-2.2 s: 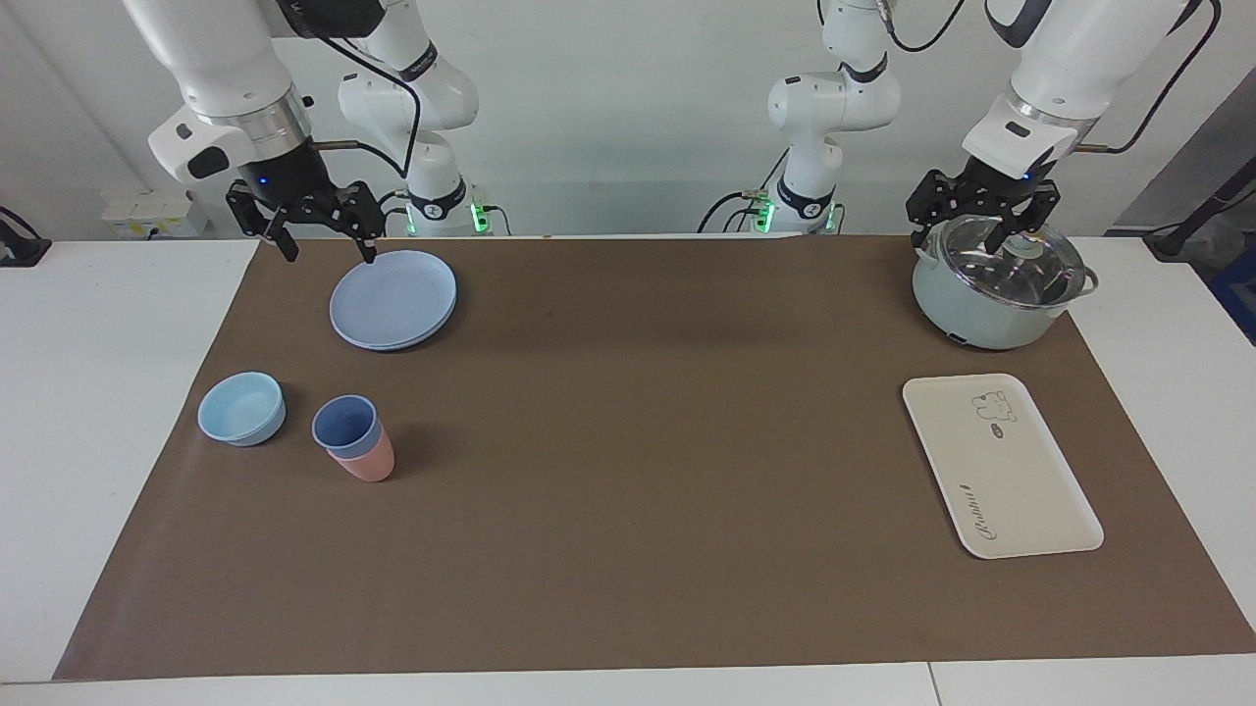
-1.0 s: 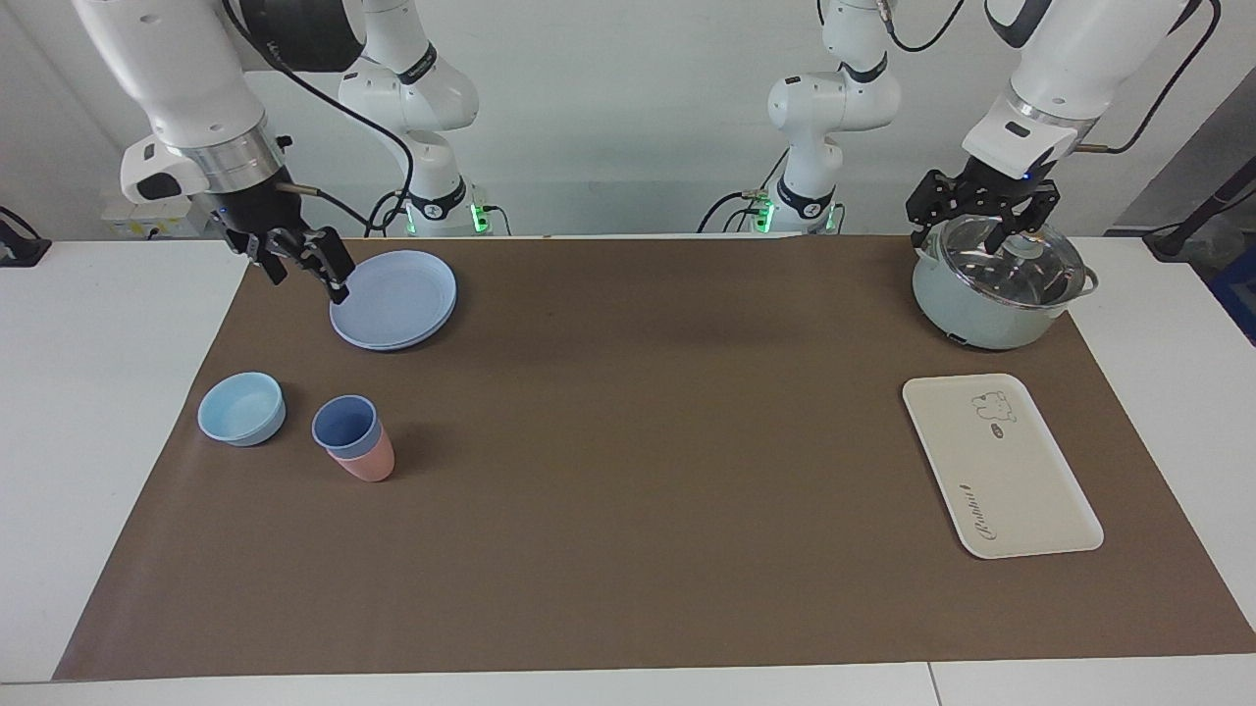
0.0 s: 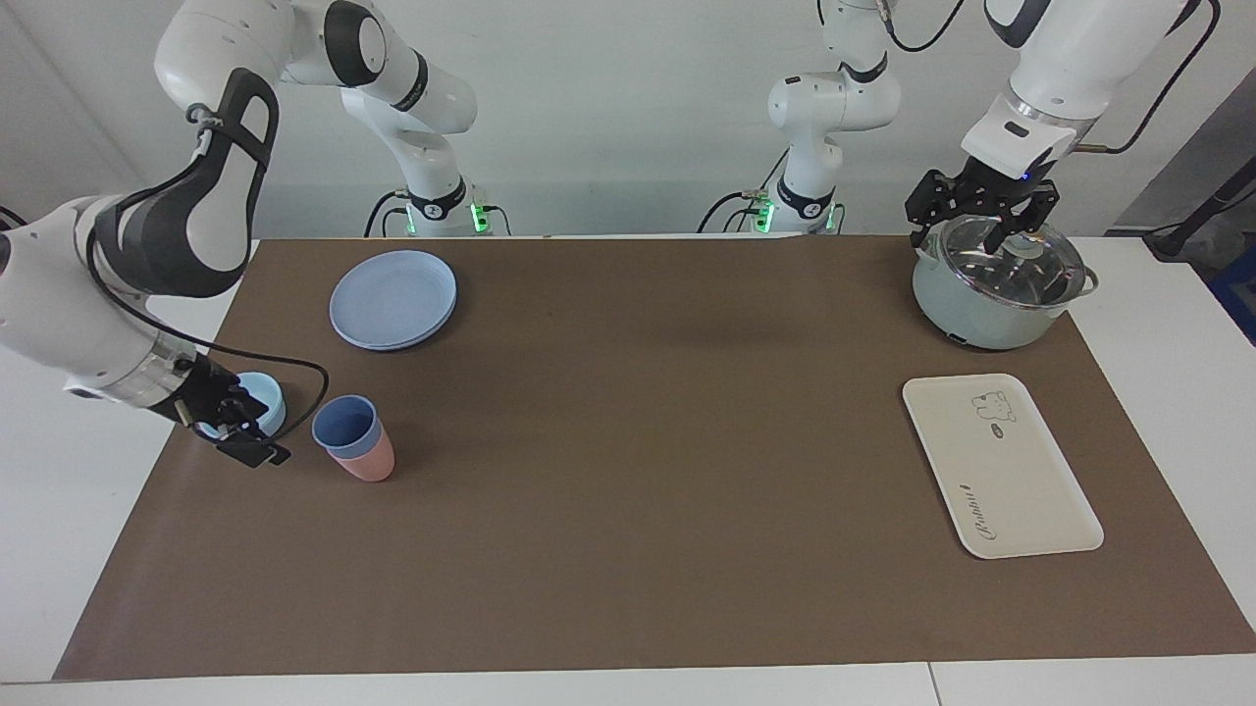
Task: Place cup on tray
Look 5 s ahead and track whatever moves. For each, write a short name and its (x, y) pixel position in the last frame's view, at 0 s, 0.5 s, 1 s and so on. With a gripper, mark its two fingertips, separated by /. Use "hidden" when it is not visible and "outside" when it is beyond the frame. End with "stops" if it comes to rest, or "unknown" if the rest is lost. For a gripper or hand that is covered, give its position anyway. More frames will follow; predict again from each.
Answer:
blue cup: (353, 435) (353, 435) (353, 435) (356, 434) (373, 422) (415, 399) (493, 375) (555, 357) (591, 350) stops
pink cup: (359, 445) (359, 445) (359, 445) (361, 445) (377, 437) (418, 417) (492, 394) (552, 377) (586, 369) stops
robot's left gripper: (919, 241)/(988, 247) (919, 241)/(988, 247) (919, 241)/(988, 247) (919, 241)/(988, 247) (919, 241)/(988, 247) (919, 241)/(988, 247) (919, 242)/(988, 247) (804, 295)/(861, 292) (674, 310)/(722, 312) (606, 322)/(648, 325) (594, 325)/(631, 328)
robot's right gripper: (262, 414)/(282, 456) (295, 437)/(309, 480) (329, 445)/(336, 490) (358, 440)/(359, 486) (388, 427)/(386, 466) (428, 410)/(426, 446) (501, 387)/(505, 426) (556, 369)/(563, 408) (597, 361)/(602, 401) stops

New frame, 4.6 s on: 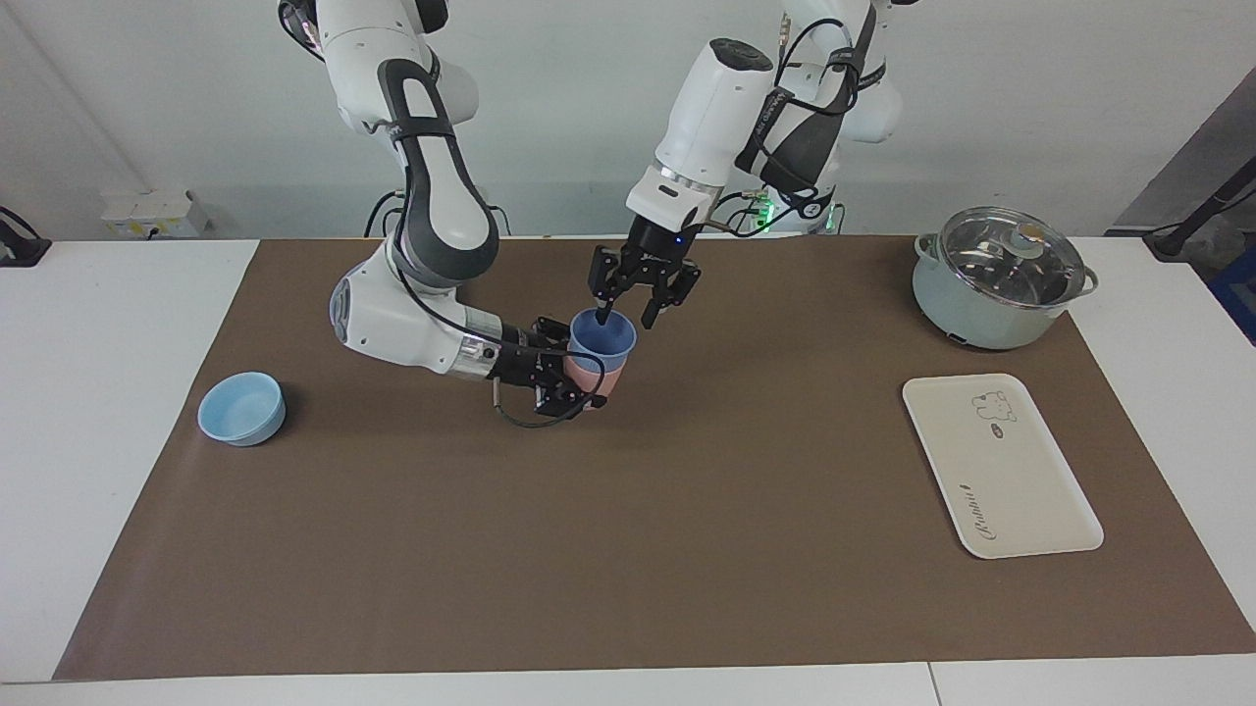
blue cup: (599, 349) (599, 349) (595, 339) (676, 317) (851, 324) (974, 373) (999, 409) (979, 412) stops
pink cup: (593, 367) (593, 367) (582, 369) (540, 378) (464, 395) (412, 413) (398, 426) (395, 435) (392, 435) (382, 438) (371, 443)
robot's left gripper: (601, 321)/(643, 325) (597, 327)/(626, 330) (616, 336)/(621, 337) (682, 292)/(685, 292) (878, 310)/(882, 309) (1033, 356)/(1036, 356) (1025, 399)/(1028, 398) (1008, 402)/(1014, 401) (1007, 386)/(1056, 385) (978, 316)/(1043, 323) (873, 297)/(938, 305)
robot's right gripper: (598, 360)/(603, 401) (597, 361)/(602, 401) (591, 363)/(595, 404) (555, 370)/(554, 414) (483, 386)/(476, 432) (425, 405)/(414, 448) (418, 420)/(407, 460) (412, 430)/(399, 470) (411, 431)/(397, 470) (402, 433)/(389, 472) (396, 435)/(382, 474)

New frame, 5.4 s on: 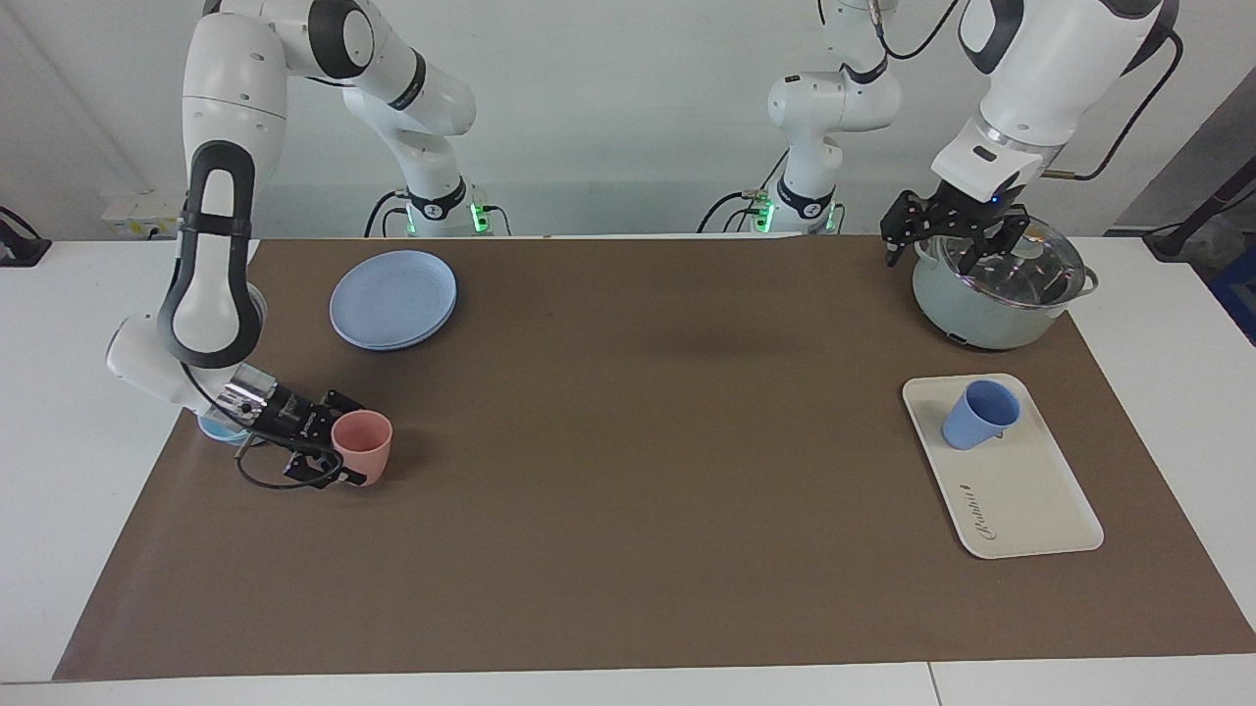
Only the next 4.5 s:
robot's right gripper: (381, 442)/(366, 480) (364, 441)/(349, 486) (347, 448)/(334, 491) (306, 445)/(302, 487) (262, 407)/(288, 434) (268, 343)/(330, 354) (266, 271)/(336, 279) (278, 251)/(349, 257) stops

